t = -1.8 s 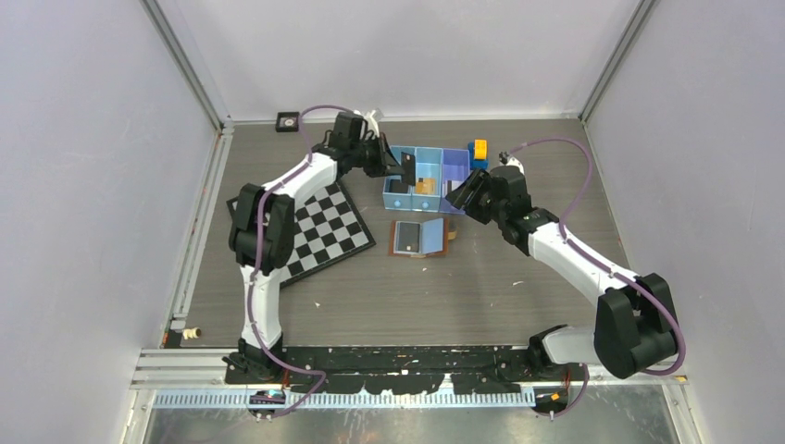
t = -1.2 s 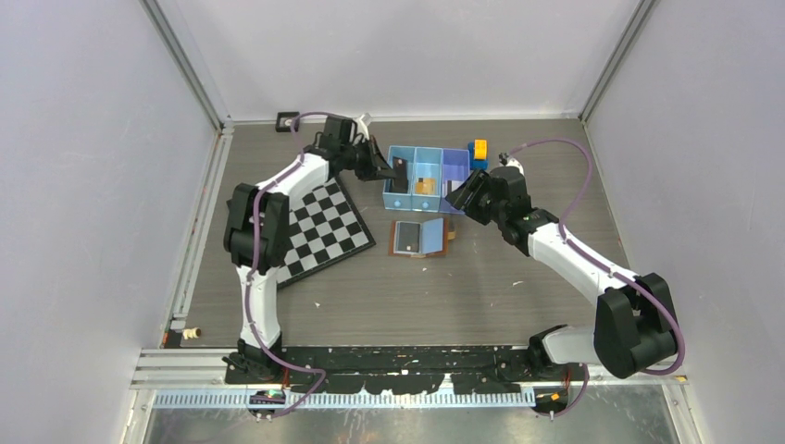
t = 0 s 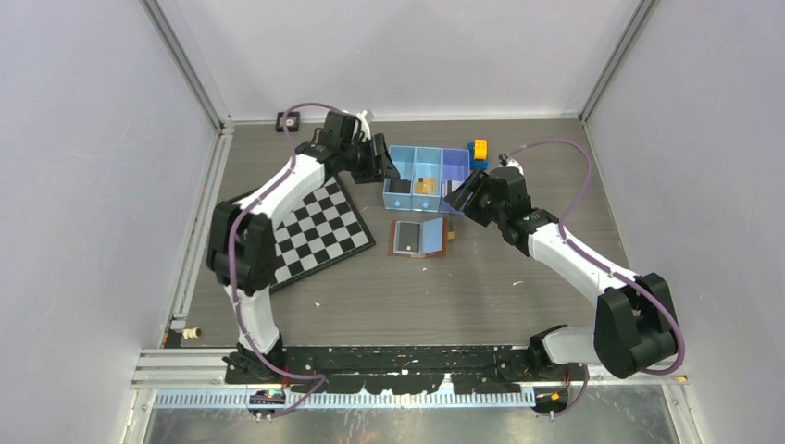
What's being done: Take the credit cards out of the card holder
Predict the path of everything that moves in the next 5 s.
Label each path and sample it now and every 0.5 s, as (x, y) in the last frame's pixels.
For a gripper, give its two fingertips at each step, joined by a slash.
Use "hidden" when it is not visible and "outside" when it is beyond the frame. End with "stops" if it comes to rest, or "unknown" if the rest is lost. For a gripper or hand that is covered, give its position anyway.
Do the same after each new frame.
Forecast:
brown card holder with blue sleeves: (418, 237) (418, 237) (418, 237) (417, 237) (417, 234) (420, 224) (419, 221) (418, 223) (411, 226) stops
dark grey credit card: (408, 237) (408, 237) (408, 237) (408, 237) (408, 234) (408, 224) (406, 221) (406, 222) (399, 225) stops
robot's left gripper: (385, 181)/(401, 176) (378, 229)/(401, 229) (379, 237)/(398, 235) (383, 245)/(399, 240) (385, 241)/(401, 235) (382, 234)/(402, 227) (391, 223)/(403, 218) (401, 223)/(402, 223) (390, 227)/(391, 226) stops
robot's right gripper: (447, 199)/(463, 209) (434, 223)/(453, 231) (437, 226)/(462, 237) (426, 234)/(447, 246) (431, 241)/(432, 242) (436, 227)/(437, 227) (432, 223)/(433, 224) (432, 224)/(433, 225) (445, 224)/(455, 229) (445, 212)/(451, 213) (421, 233)/(425, 235)

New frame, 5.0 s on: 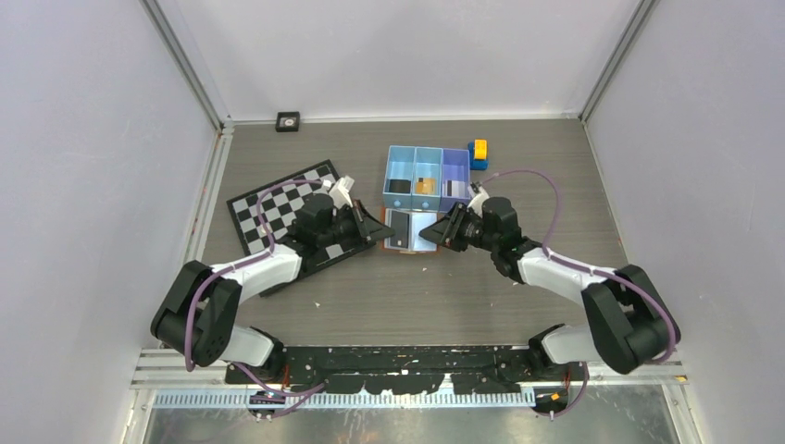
brown card holder with blue sleeves: (410, 229) (413, 228) (416, 227) (419, 225) (423, 225) stops
dark grey credit card: (399, 228) (401, 227) (404, 225) (407, 224) (410, 223) stops
robot's left gripper: (392, 232)/(393, 232) (397, 229)/(398, 228) (402, 228)/(403, 227) (402, 227)/(403, 227) (404, 225)/(404, 225) (405, 227)/(406, 227) (406, 225)/(406, 224) stops
robot's right gripper: (422, 232)/(426, 234) (421, 225)/(424, 228) (418, 221)/(422, 224) (418, 222)/(422, 226) (420, 218)/(423, 222) stops

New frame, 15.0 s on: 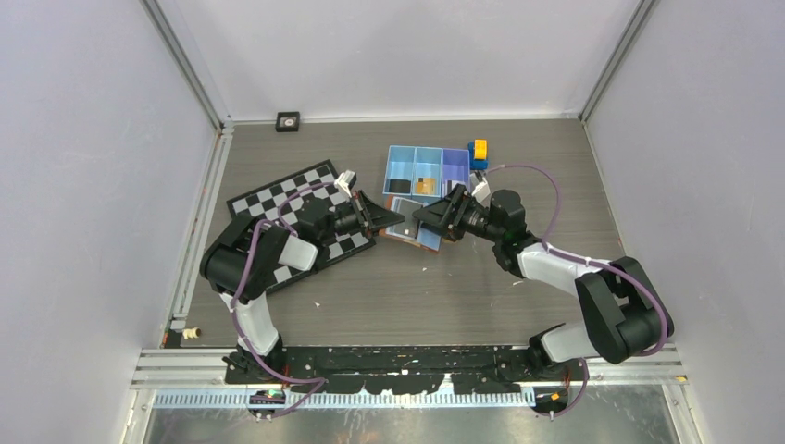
brown card holder with blue sleeves: (413, 224) (405, 218) (396, 211) (398, 209) (402, 208) (407, 210) (411, 210) (412, 210) (413, 210) (410, 217) (407, 221)
dark grey credit card: (407, 221) (398, 215) (389, 209) (389, 207) (392, 207) (395, 209) (397, 209) (398, 209) (399, 209) (399, 214) (396, 218)
robot's left gripper: (405, 219)/(405, 217) (402, 221)/(403, 220) (385, 210)/(386, 210) (382, 209)/(382, 208) (388, 208)/(389, 207) (388, 209)/(389, 206) (392, 213)/(392, 209) (388, 207)/(387, 204) (388, 208)/(388, 207) (386, 214)/(386, 214) (382, 217)/(382, 216)
robot's right gripper: (415, 213)/(423, 223) (415, 216)/(426, 227) (425, 220)/(441, 233) (419, 216)/(431, 228) (417, 211)/(423, 221) (423, 214)/(424, 214) (424, 214)/(424, 215) (426, 213)/(426, 214) (426, 213)/(426, 214) (433, 216)/(442, 227) (446, 214)/(458, 222)

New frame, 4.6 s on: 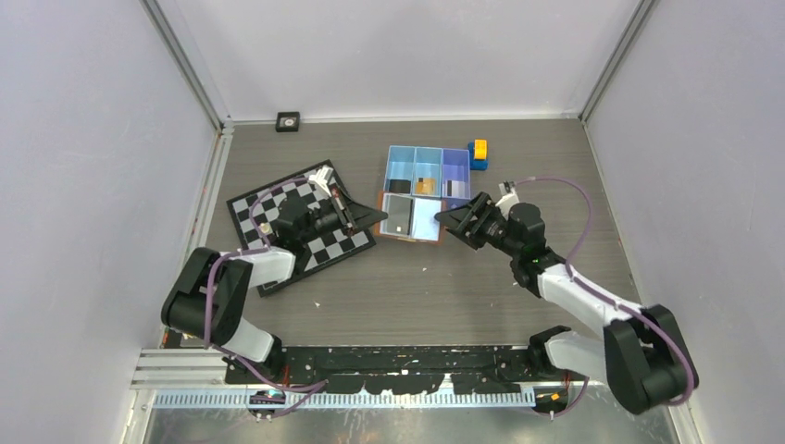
robot's right gripper: (437, 216)/(448, 226) (441, 216)/(453, 223) (413, 229)/(423, 237) (411, 226)/(418, 233) (410, 226)/(416, 233) (409, 224)/(414, 230) (415, 224)/(415, 225) (420, 220)/(420, 221) (421, 223)/(421, 223) (418, 218)/(421, 223) (415, 218)/(418, 223)

